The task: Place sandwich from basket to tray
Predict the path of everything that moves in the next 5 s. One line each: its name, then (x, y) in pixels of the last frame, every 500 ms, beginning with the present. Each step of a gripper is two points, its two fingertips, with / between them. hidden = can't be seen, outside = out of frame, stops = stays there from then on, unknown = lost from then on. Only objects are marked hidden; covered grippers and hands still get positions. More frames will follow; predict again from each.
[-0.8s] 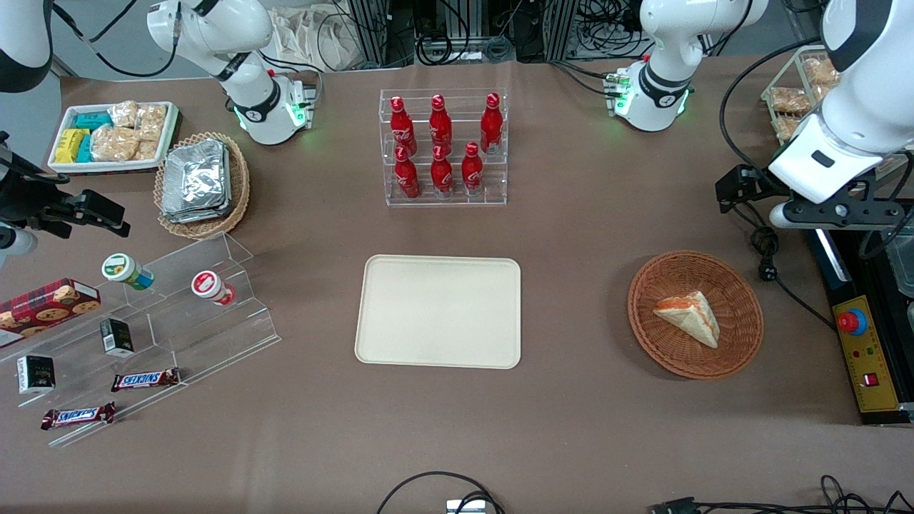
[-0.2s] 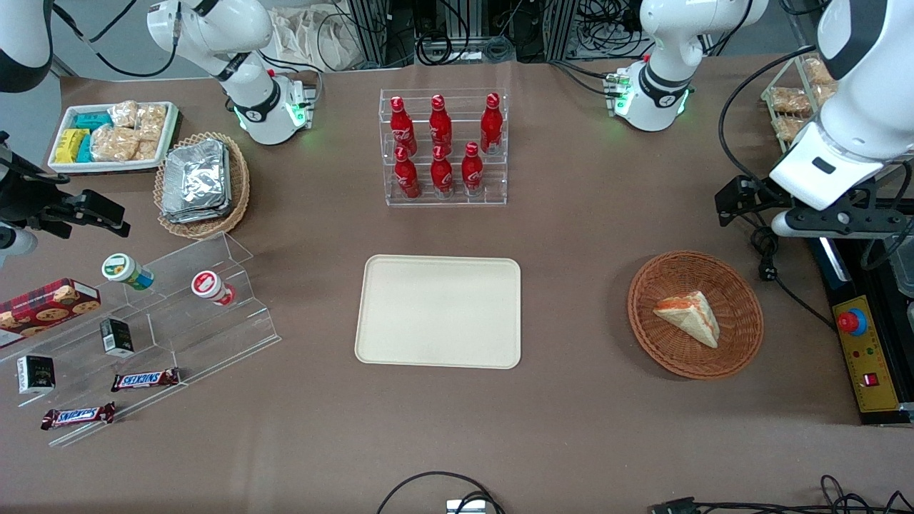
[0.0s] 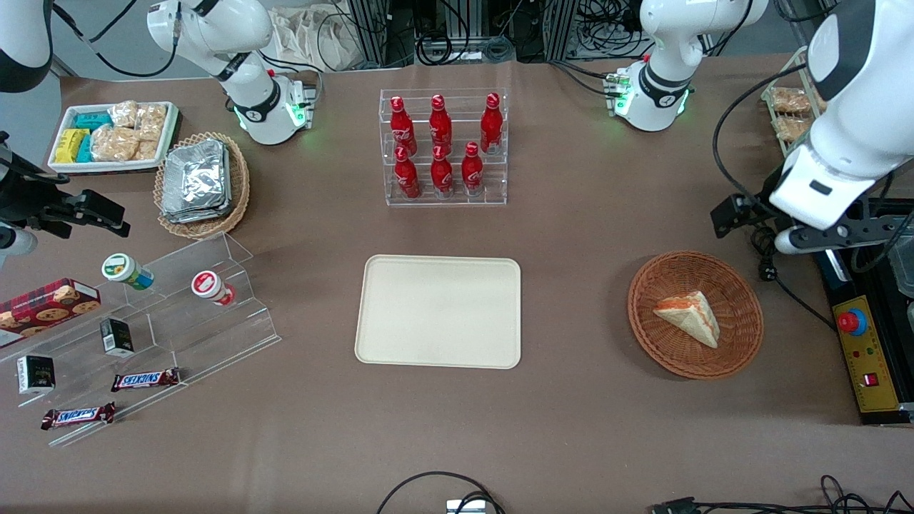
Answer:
triangular sandwich: (690, 317) (690, 317) (690, 317) (690, 317) (690, 317) (696, 311) (690, 294) (613, 288) (515, 306) (495, 319) (497, 318)
gripper: (719, 233)/(775, 227) (706, 292)/(740, 265) (695, 302)/(720, 272) (684, 315)/(706, 285) (683, 318)/(700, 292) (685, 308)/(693, 298) (710, 277)/(718, 275) (617, 252)/(627, 254) (503, 276)/(512, 278) (495, 300)/(502, 300) (491, 305)/(503, 304)

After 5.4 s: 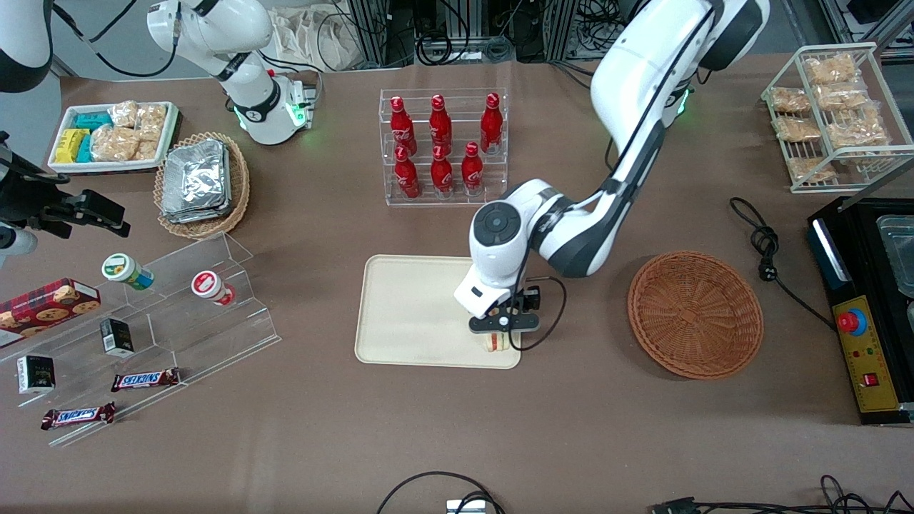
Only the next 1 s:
gripper: (487, 316)/(522, 314) (569, 314)/(620, 312) (698, 272)/(754, 271)

